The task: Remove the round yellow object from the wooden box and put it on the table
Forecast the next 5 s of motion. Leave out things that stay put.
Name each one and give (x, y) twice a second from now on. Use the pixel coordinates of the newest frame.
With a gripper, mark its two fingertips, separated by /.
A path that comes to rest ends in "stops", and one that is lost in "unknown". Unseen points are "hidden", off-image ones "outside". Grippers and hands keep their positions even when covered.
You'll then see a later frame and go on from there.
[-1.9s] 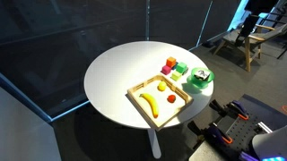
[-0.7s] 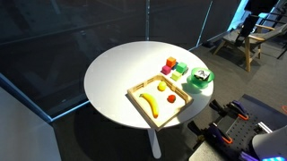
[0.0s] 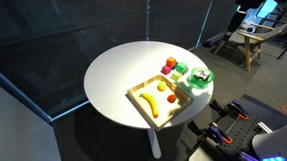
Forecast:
gripper: (228, 35)/(224, 41) (211, 36)/(205, 43) (200, 45)/(193, 52) (196, 53)/(188, 60) (193, 56)/(185, 62) (193, 56)/(185, 62) (193, 56)/(185, 62) (190, 59)/(182, 65) (185, 64)/(177, 71) (181, 70)/(173, 77) (177, 74)/(170, 81)

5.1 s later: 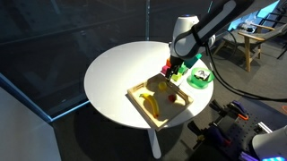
round yellow lemon: (162, 86) (162, 86) (162, 86) (162, 86) (162, 86) (162, 86) (163, 86) (163, 84) (165, 82) (171, 79) (177, 77)
gripper: (176, 74)/(169, 81) (171, 74)/(164, 81) (168, 77)/(161, 85) (167, 79)/(160, 86) (166, 79)/(159, 87) (166, 80)/(160, 87) (166, 82)/(161, 88) (166, 82)/(162, 87) (167, 78)/(162, 83) (172, 74)/(167, 79) (182, 75)/(177, 80)

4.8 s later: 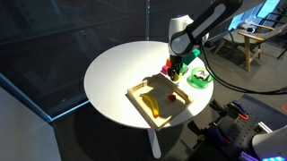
round yellow lemon: (175, 77) (179, 78) (184, 79) (188, 81) (190, 84) stops
gripper: (178, 75)/(173, 80) (188, 76)/(182, 81) (190, 77)/(185, 82) (192, 77)/(185, 82) (192, 76)/(185, 82) (193, 75)/(185, 81) (190, 71)/(180, 76) (185, 65)/(174, 70) (190, 62)/(179, 67) (198, 57)/(186, 63) (201, 51)/(189, 58)

